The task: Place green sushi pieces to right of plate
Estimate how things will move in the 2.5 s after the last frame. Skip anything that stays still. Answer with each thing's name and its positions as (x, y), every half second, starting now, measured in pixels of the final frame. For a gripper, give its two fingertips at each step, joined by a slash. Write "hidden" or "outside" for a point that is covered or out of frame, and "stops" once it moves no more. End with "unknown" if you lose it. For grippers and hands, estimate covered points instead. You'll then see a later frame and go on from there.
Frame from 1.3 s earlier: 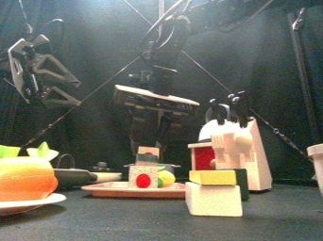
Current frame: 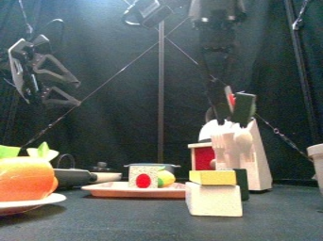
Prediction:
dark green sushi piece: (243, 108) (287, 151) (284, 170) (279, 175) (274, 180) (271, 185)
dark green sushi piece: (222, 101) (262, 144) (258, 163) (255, 170) (252, 178) (249, 184)
right gripper: (218, 102)/(215, 105) (260, 145)/(245, 142) (255, 164)/(242, 159) (252, 168)/(239, 162) (248, 172)/(236, 166) (245, 175)/(234, 169)

